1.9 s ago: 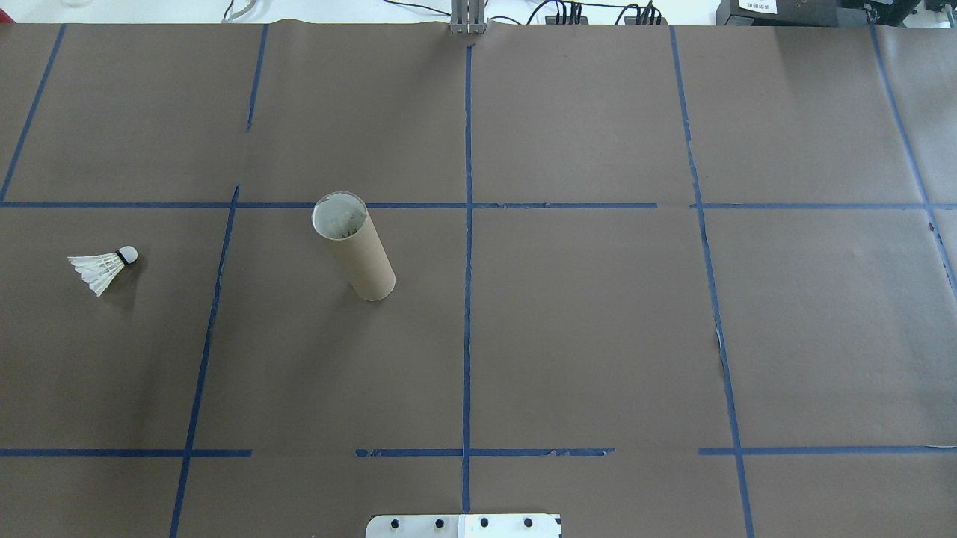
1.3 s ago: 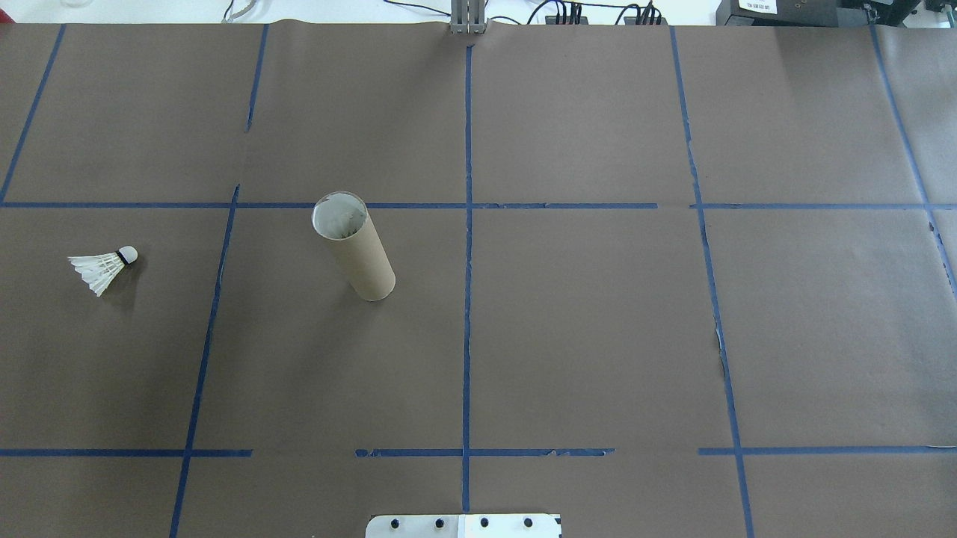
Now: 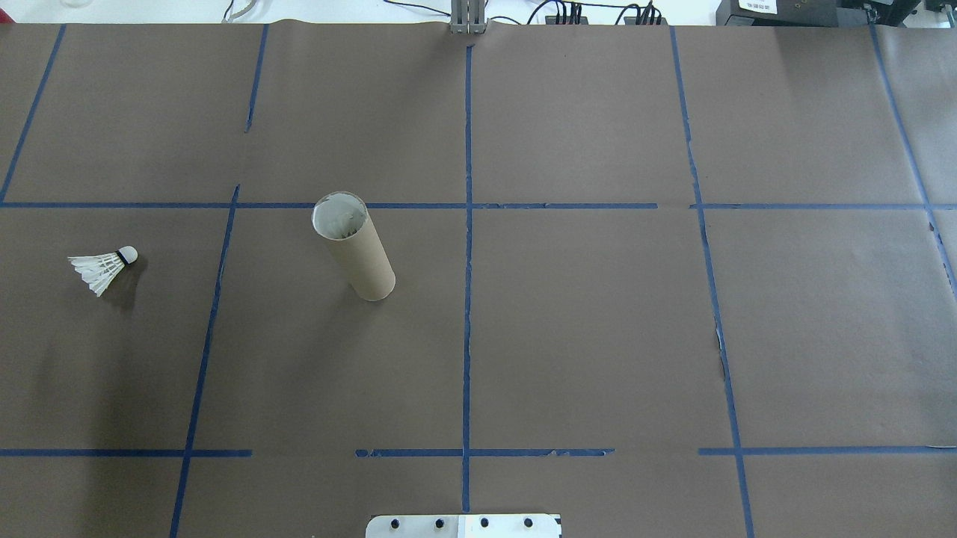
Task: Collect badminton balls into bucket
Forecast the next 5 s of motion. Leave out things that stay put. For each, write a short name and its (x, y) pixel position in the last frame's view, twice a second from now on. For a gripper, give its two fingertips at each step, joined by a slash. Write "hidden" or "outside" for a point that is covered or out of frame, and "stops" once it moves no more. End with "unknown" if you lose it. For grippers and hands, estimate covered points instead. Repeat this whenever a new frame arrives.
white feather shuttlecock: (103, 269) (103, 269) (103, 269) (103, 269) (103, 269) (104, 269) (117, 273) (122, 298) (119, 288) (111, 267) (112, 251)
black robot gripper: outside (11, 271)/(0, 306) (44, 273)/(23, 307) (86, 265)/(57, 298) (107, 262)/(79, 291) (124, 260)/(93, 285) (128, 266)/(111, 278) (131, 289)/(117, 299) (129, 277)/(117, 287) (123, 255)/(114, 264) (130, 238)/(122, 247)

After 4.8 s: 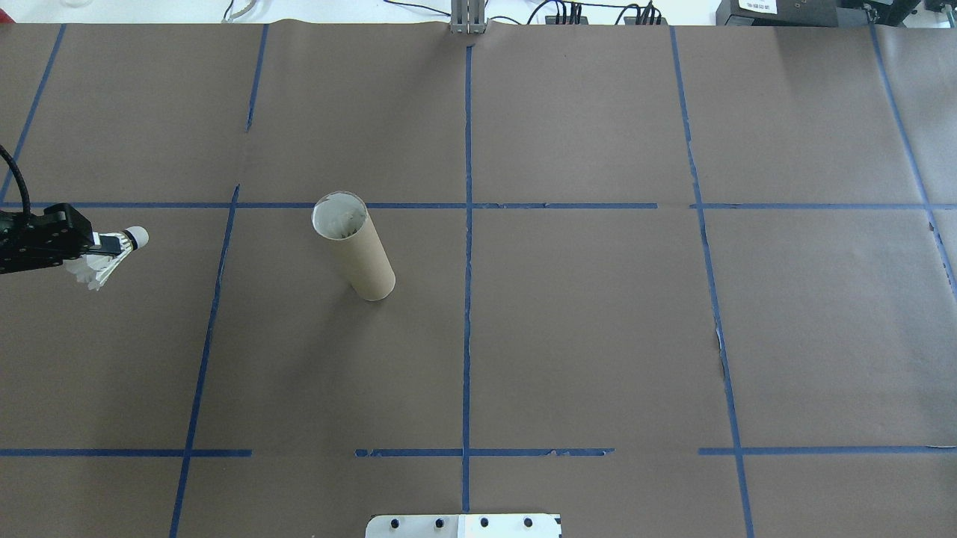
white feather shuttlecock: (106, 257) (120, 243) (177, 238) (234, 217) hidden hidden (306, 167) (311, 179) hidden hidden (339, 215)
black robot gripper: (120, 244)/(112, 253) (144, 231)/(134, 240) (203, 221)/(194, 231) (259, 198)/(253, 210) (312, 173)/(307, 186) (335, 160)/(330, 174) (326, 168)/(319, 183) (328, 181)/(320, 196) (342, 191)/(321, 211) (342, 184)/(310, 211) (345, 158)/(324, 182)

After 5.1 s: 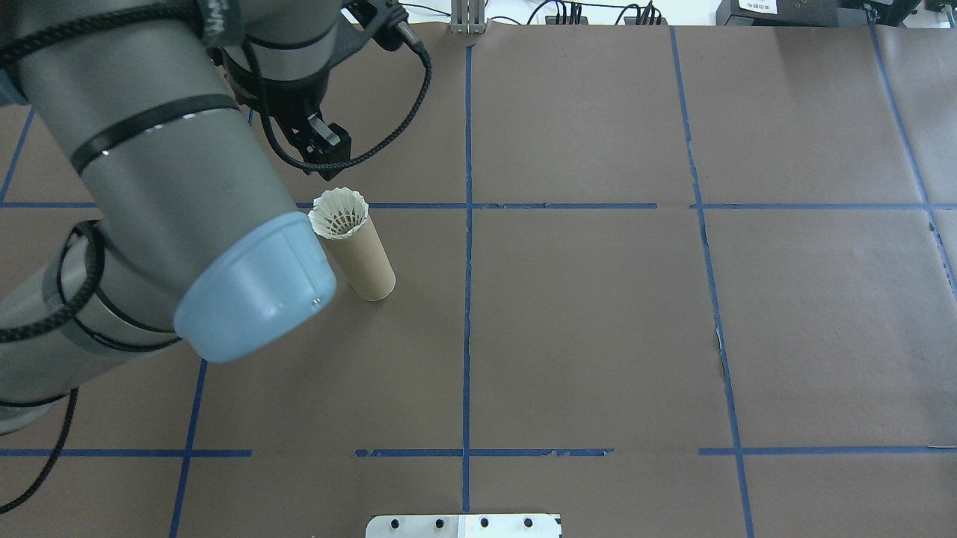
black robot gripper: (345, 154)/(326, 178) (219, 78)/(200, 100) (138, 90)/(127, 106) outside outside outside outside outside outside outside outside

